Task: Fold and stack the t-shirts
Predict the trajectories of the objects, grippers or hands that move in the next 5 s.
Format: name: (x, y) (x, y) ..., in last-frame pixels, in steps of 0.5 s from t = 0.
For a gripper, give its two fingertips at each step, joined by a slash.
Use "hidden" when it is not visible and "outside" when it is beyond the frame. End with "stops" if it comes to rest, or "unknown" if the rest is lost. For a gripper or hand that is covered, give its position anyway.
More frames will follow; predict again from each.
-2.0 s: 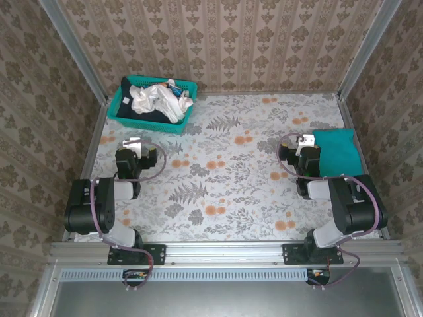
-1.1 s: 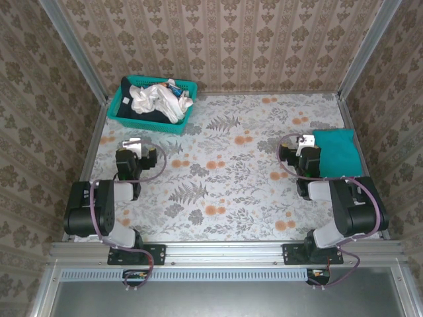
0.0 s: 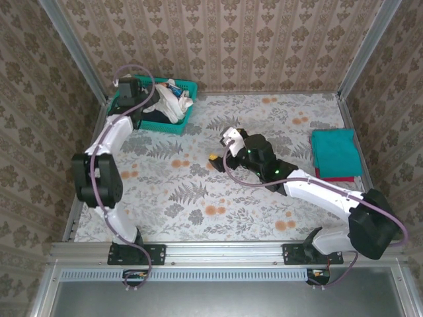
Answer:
white t-shirt with daisy print: (161, 100) (162, 101) (163, 102) (157, 120) (152, 116) (151, 118) (171, 130) (191, 142) (203, 149) (204, 149) (206, 132)
robot's left gripper: (131, 103)/(151, 92) (154, 91)/(159, 88) (154, 96)/(154, 96) (147, 98)/(148, 98) (140, 105)/(141, 104) (134, 108)/(134, 107) (133, 94)/(133, 94) (157, 79)/(157, 79) (188, 149)/(188, 149) (178, 148)/(178, 148) (163, 128)/(163, 128)
robot's right gripper: (212, 154)/(230, 135) (210, 159)/(227, 140) (206, 158)/(223, 139) (174, 140)/(190, 122) (167, 119)/(181, 108) (169, 113)/(170, 112) (178, 93)/(178, 93) (215, 77)/(215, 77) (230, 152)/(248, 145) (243, 164)/(251, 165) (260, 114)/(260, 114)

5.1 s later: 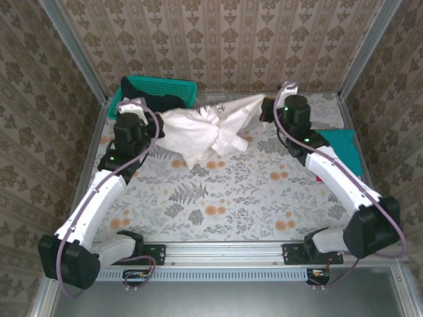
white t-shirt with daisy print: (207, 129) (208, 127) (207, 109) (215, 120) (226, 151) (234, 168) (235, 170) (235, 170) (235, 168) stops
robot's left gripper: (158, 116)/(158, 116) (128, 95)/(128, 95) (144, 90)/(144, 90) (127, 77)/(127, 77) (155, 157)/(176, 151) (133, 172)/(151, 158) (138, 175)/(148, 161) (145, 162)/(145, 162) (142, 129)/(143, 128) (150, 177)/(160, 168) (153, 187)/(170, 176)
robot's right gripper: (266, 99)/(266, 99) (297, 94)/(297, 94) (274, 77)/(274, 77) (290, 63)/(290, 63) (270, 130)/(292, 131) (208, 187)/(222, 175) (204, 198)/(216, 185) (208, 196)/(209, 195) (249, 143)/(249, 143) (274, 169)/(274, 169) (274, 175)/(274, 175)

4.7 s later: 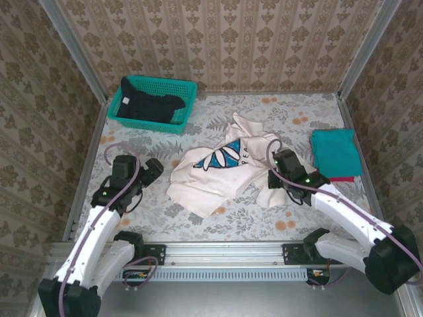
white t-shirt with daisy print: (235, 166) (235, 166) (233, 164) (235, 137) (231, 149) (233, 154) stops
robot's left gripper: (140, 181)/(158, 166) (160, 182)/(175, 173) (176, 163)/(176, 163) (160, 111)/(160, 111) (156, 122)/(156, 122) (159, 139)/(173, 131) (162, 155)/(174, 150) (170, 144)/(178, 141) (179, 139)/(187, 136) (181, 147)/(190, 144) (173, 154)/(187, 151)
robot's right gripper: (275, 173)/(275, 173) (274, 175)/(274, 175) (276, 159)/(276, 159) (292, 125)/(292, 125) (291, 130)/(291, 130) (277, 142)/(277, 142) (279, 144)/(279, 144) (278, 145)/(278, 145) stops

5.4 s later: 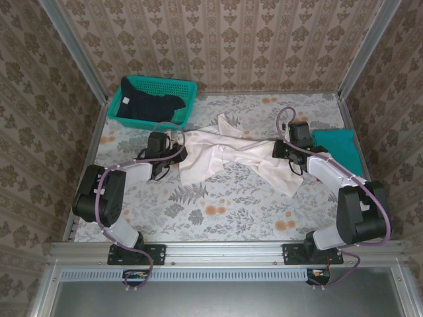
white t-shirt with daisy print: (234, 154) (233, 153) (233, 153) (233, 153) (232, 152) (231, 147) (225, 140) (220, 133) (216, 127) (217, 131) (217, 124)
robot's left gripper: (180, 152)/(185, 151) (179, 142)/(180, 142) (178, 148)/(181, 147) (179, 149)/(183, 147) (178, 142)/(178, 142) (157, 127)/(157, 127) (136, 110)/(136, 110) (129, 91)/(129, 91) (123, 87)/(124, 87) (116, 84)/(117, 84) (142, 74)/(142, 74)
robot's right gripper: (277, 147)/(277, 147) (278, 146)/(278, 146) (278, 147)/(278, 147) (278, 147)/(278, 147) (280, 144)/(280, 144) (288, 131)/(288, 131) (299, 118)/(299, 118) (300, 94)/(300, 94) (307, 95)/(307, 95) (316, 97)/(316, 97) (290, 84)/(290, 84)

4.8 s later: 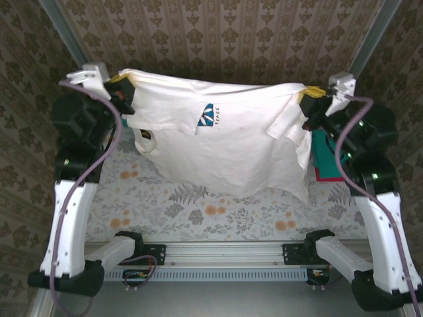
white t-shirt with daisy print: (218, 133) (215, 107) (212, 89) (224, 155) (225, 159) (226, 163) (228, 166) (230, 165) (234, 163) (242, 158) (242, 159)
teal plastic basket: (153, 104) (153, 104) (153, 104) (153, 104) (153, 104) (153, 104) (153, 104) (153, 104) (153, 104) (153, 104) (144, 103)
robot's left gripper: (128, 75)/(128, 75) (138, 41)/(138, 41) (130, 66)/(130, 66) (153, 164)/(154, 164) (152, 173)/(153, 173) (142, 184)/(156, 177) (161, 161)/(179, 156) (179, 156)/(196, 152) (200, 146)/(216, 142) (209, 135)/(225, 132) (197, 105)/(214, 101)
robot's right gripper: (304, 89)/(304, 89) (286, 57)/(286, 57) (303, 70)/(303, 70) (280, 172)/(280, 172) (278, 176)/(278, 176) (270, 179)/(284, 184) (265, 150)/(278, 155) (267, 145)/(280, 151) (283, 139)/(295, 148) (291, 131)/(302, 141) (288, 125)/(301, 135)

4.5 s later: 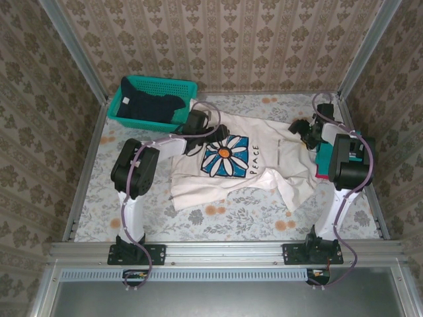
teal plastic basket: (153, 104) (144, 103) (135, 102) (128, 101) stops
black t-shirt: (147, 104) (139, 104) (131, 103) (124, 103) stops
robot's left gripper: (209, 135)/(225, 132) (197, 105)/(215, 101) (181, 100)/(198, 94) (185, 102)/(205, 100) (190, 124)/(207, 119) (183, 117)/(200, 111) (185, 112)/(205, 108) (180, 150)/(197, 143) (181, 152)/(197, 145) (179, 150)/(194, 141) (179, 149)/(194, 141)
robot's right gripper: (291, 131)/(302, 141) (288, 125)/(301, 135) (287, 130)/(299, 140) (288, 132)/(300, 142) (285, 143)/(297, 153) (282, 130)/(294, 140) (254, 133)/(271, 134) (208, 186)/(212, 182) (199, 197)/(202, 194) (209, 213)/(212, 208) (199, 206)/(202, 203)

